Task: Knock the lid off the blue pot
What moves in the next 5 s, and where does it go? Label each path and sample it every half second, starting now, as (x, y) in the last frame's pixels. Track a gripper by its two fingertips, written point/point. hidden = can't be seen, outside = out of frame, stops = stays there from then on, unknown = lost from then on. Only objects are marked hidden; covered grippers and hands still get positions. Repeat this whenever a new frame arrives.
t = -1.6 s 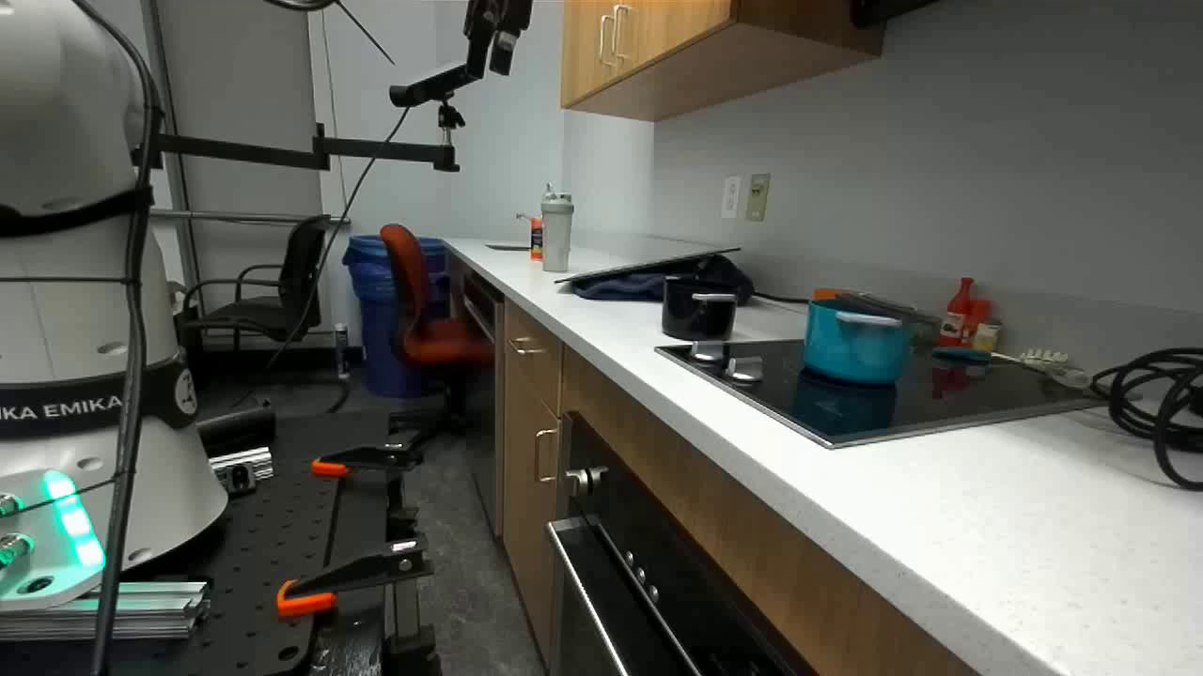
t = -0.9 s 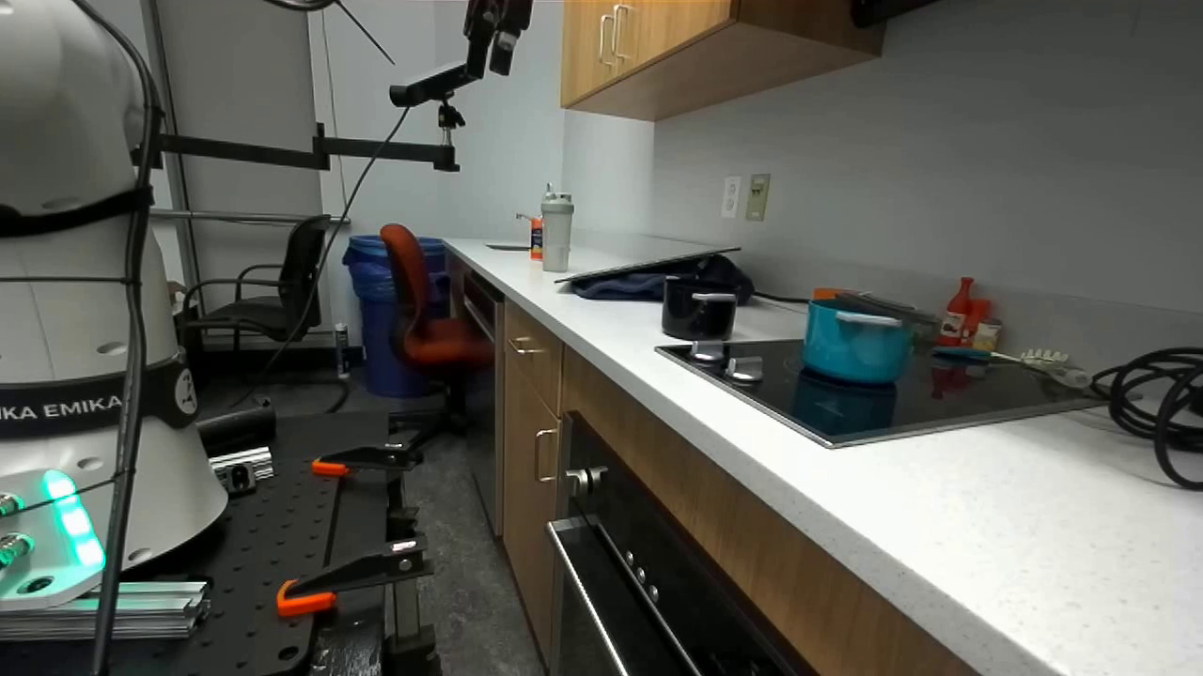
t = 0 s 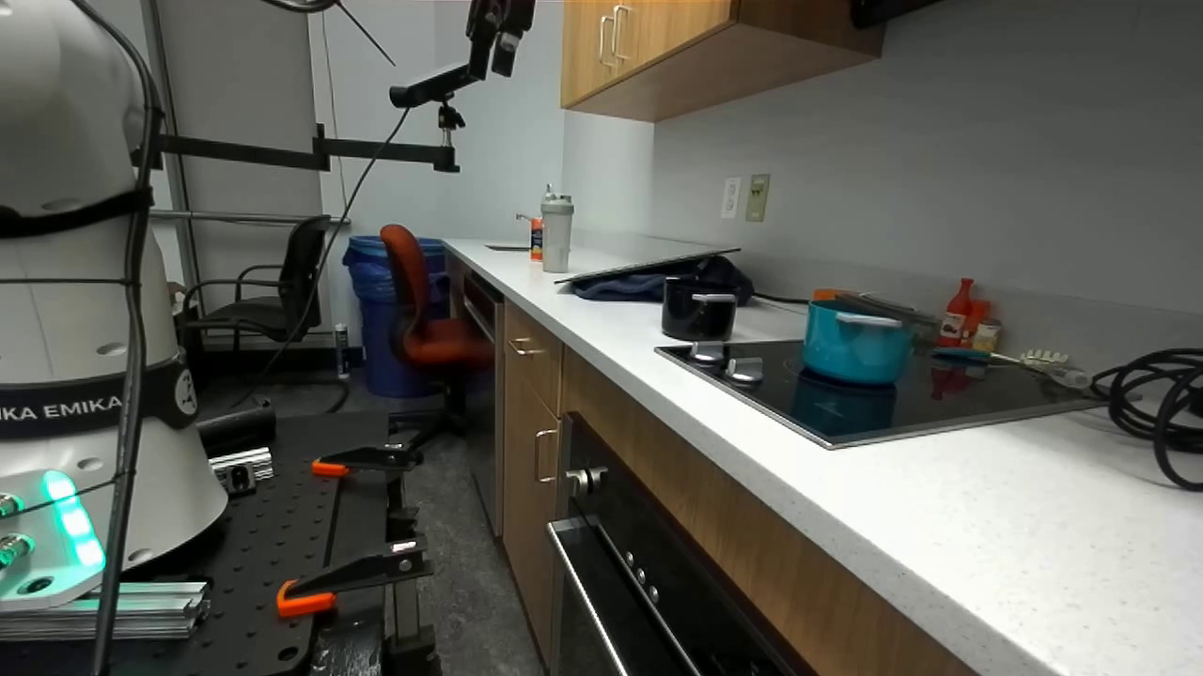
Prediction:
gripper: (500, 74)/(478, 78) (521, 71)/(500, 80) (505, 102)/(489, 109) (480, 126)/(469, 135) (490, 133)/(478, 142) (490, 133)/(478, 143) (492, 141)/(482, 151) (511, 156)/(507, 165) (548, 165)/(549, 175) (566, 172)/(568, 182) (563, 180)/(564, 189)

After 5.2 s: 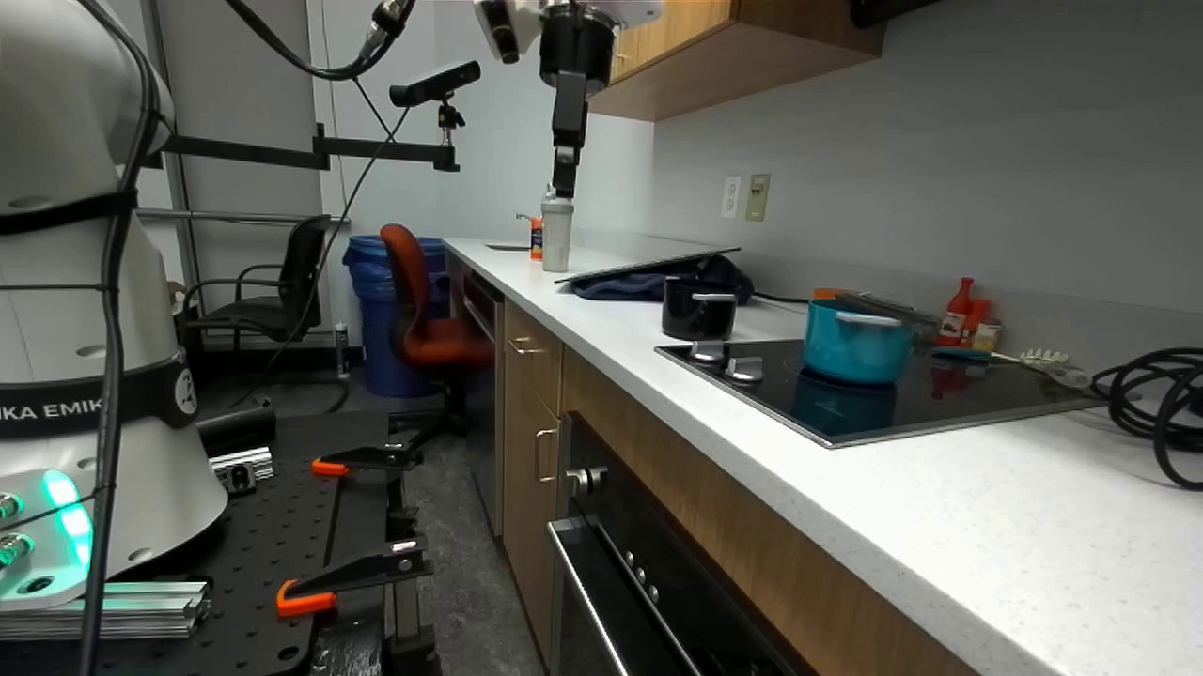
gripper: (563, 188)/(565, 197) (606, 196)/(604, 204) (658, 207)/(650, 215) (699, 219)/(689, 225) (731, 229)/(717, 233) (741, 234)/(728, 237) (745, 234)/(732, 238) (745, 238)/(732, 242) (770, 244)/(757, 248) (789, 268)/(783, 268) (814, 277)/(813, 277)

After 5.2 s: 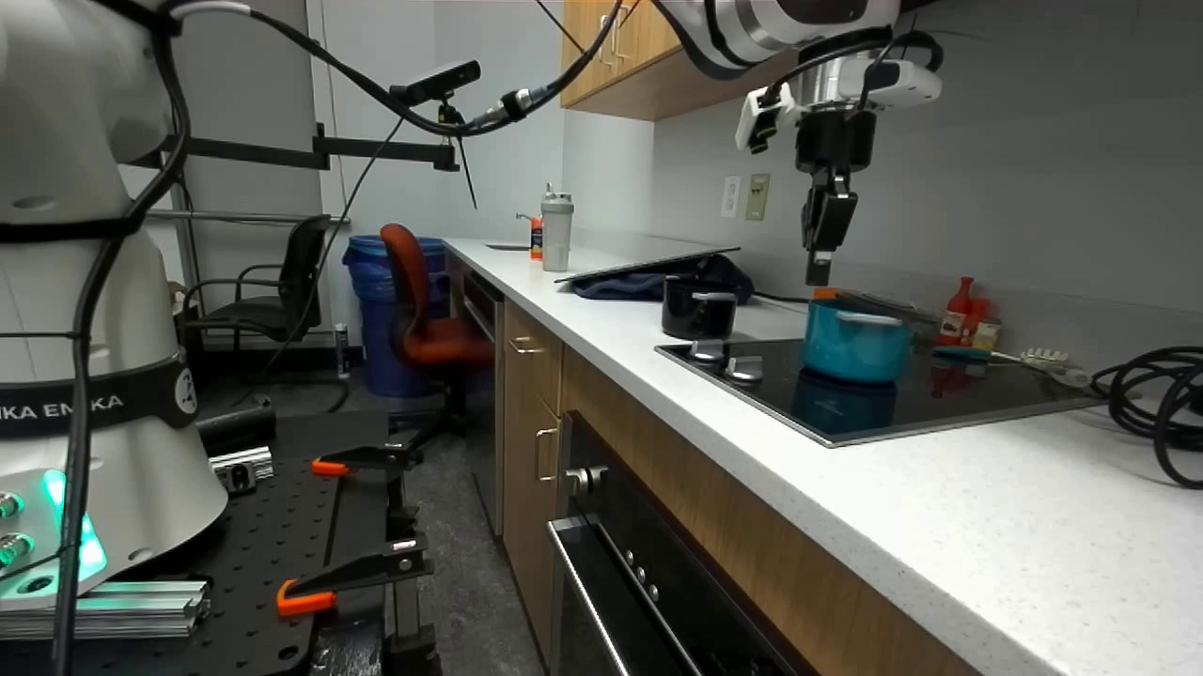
glass pot lid: (885, 306) (885, 306) (908, 326) (930, 346) stops
gripper: (817, 285)/(817, 285) (826, 295)/(826, 295) (843, 295)/(842, 295) (876, 297)/(876, 297) (897, 295)/(897, 295) (930, 291)/(930, 291) (933, 286)/(932, 286) (919, 279)/(917, 279) (918, 270)/(893, 277) (910, 256)/(873, 268) (892, 254)/(856, 266)

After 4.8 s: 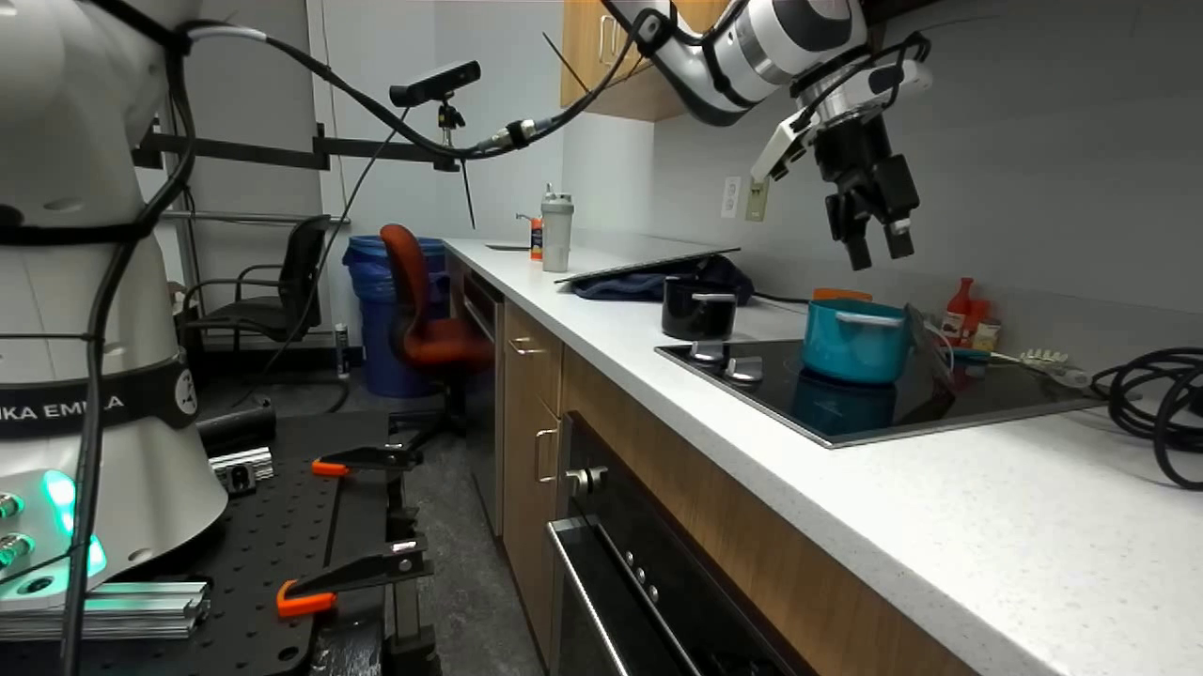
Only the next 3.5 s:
gripper: (902, 254)/(866, 266) (864, 260)/(831, 271) (804, 280)/(780, 285) (766, 271)/(750, 277) (732, 231)/(721, 241) (713, 201)/(707, 213) (715, 177)/(711, 192) (715, 173)/(712, 190)

